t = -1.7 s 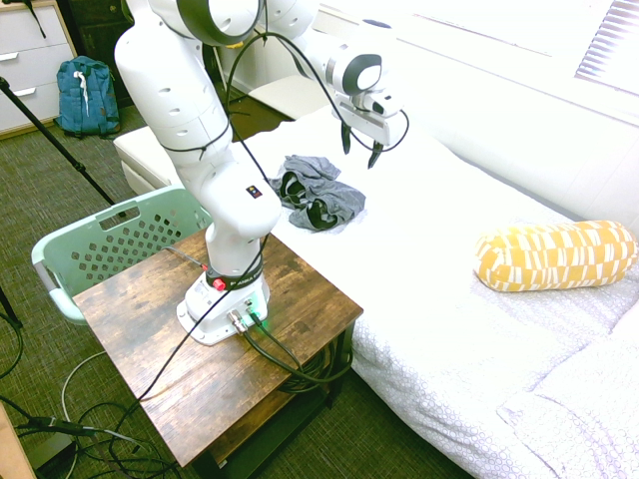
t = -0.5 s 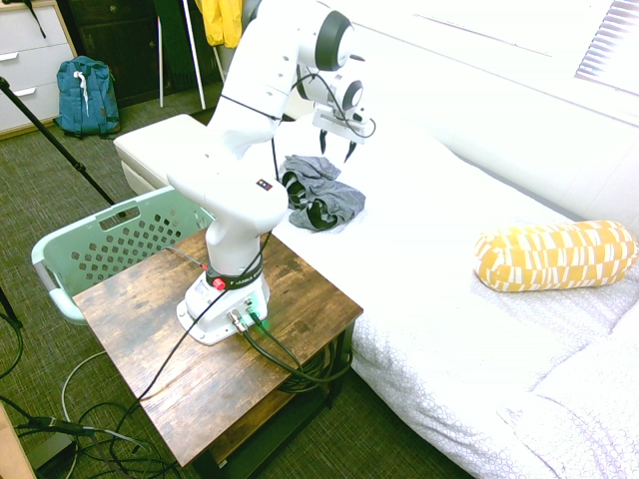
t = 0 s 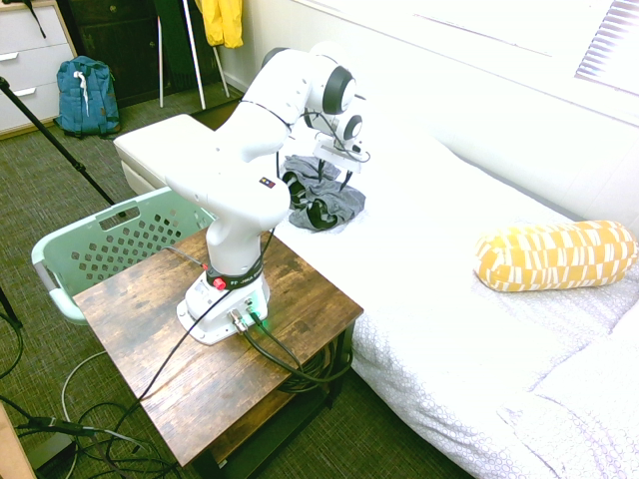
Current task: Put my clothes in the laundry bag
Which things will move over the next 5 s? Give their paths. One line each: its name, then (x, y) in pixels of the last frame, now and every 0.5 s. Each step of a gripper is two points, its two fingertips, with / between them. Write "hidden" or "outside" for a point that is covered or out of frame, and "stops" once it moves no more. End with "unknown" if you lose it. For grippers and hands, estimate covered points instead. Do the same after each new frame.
grey garment: (318, 193) (318, 195) (318, 196) (318, 196) (318, 196) (320, 195) (318, 185) (286, 171) (221, 185) (208, 195) (223, 203)
robot gripper: (319, 181)/(340, 190) (313, 200)/(334, 210) (311, 208)/(331, 216) (313, 210)/(328, 216) (315, 211)/(326, 215) (321, 203)/(330, 206) (316, 161)/(326, 163) (251, 131)/(262, 133) (168, 146)/(180, 145) (151, 164)/(163, 163) (157, 169)/(175, 168)

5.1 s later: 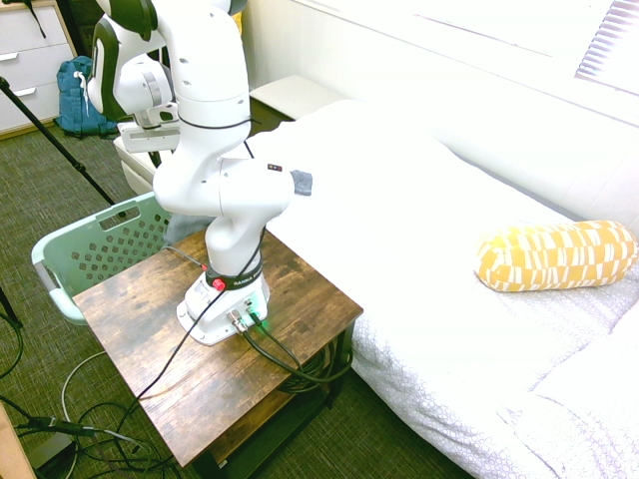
grey garment: (226, 205) (239, 205) (240, 205) (240, 205) (240, 205) (240, 205) (239, 204) (236, 200) (234, 197) (210, 208) (196, 221)
robot gripper: (158, 170)/(177, 168) (175, 152)/(209, 152) (201, 161)/(234, 164) (228, 173)/(258, 178) (252, 183)/(278, 190) (252, 190)/(271, 194) (252, 191)/(266, 193) (251, 176)/(263, 178) (249, 161)/(260, 162) (204, 177)/(215, 177) (180, 204)/(191, 203)

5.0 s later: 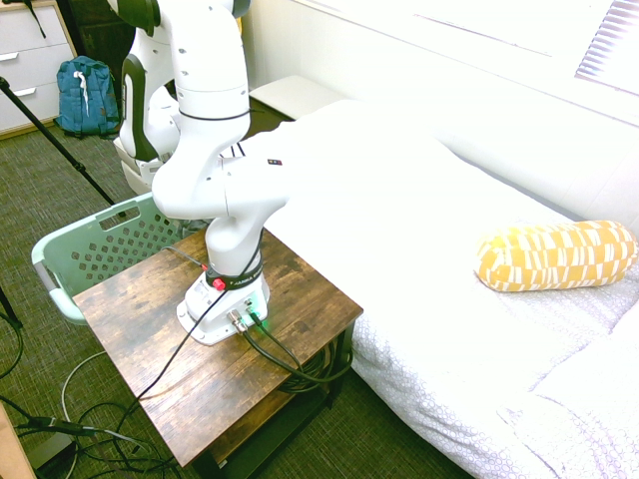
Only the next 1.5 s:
robot gripper: (180, 204)/(191, 203) (172, 205)/(194, 203) (175, 193)/(205, 191) (225, 162)/(255, 163)

